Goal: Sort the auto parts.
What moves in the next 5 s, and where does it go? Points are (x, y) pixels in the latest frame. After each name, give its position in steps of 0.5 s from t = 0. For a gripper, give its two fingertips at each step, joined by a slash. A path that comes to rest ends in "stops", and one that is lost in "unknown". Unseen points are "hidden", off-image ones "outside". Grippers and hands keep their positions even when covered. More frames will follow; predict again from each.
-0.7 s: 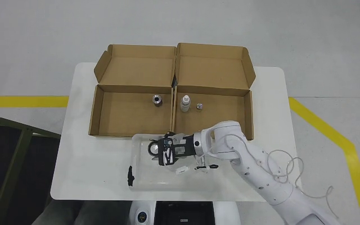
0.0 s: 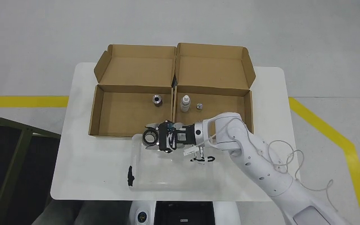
black cylindrical sleeve: (151, 137) (150, 128) (150, 120) (149, 112) hidden hidden hidden hidden hidden (156, 116) (156, 116)
robot's right gripper: (147, 147)/(147, 129) (146, 140)/(147, 121) (145, 128)/(147, 111) (146, 120)/(149, 104) (150, 120)/(152, 105) (150, 122)/(152, 107) (151, 123)/(152, 109) (151, 126)/(153, 104) (144, 121)/(147, 97) (148, 123)/(154, 95) (171, 134)/(180, 106)

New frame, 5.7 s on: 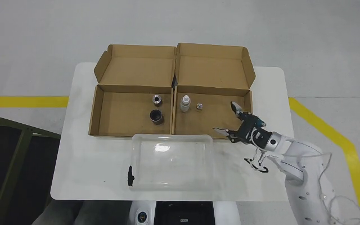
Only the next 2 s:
robot's right gripper: (213, 131)/(230, 104) (238, 136)/(260, 106) (251, 137)/(280, 105) (253, 136)/(284, 105) (253, 136)/(284, 105)

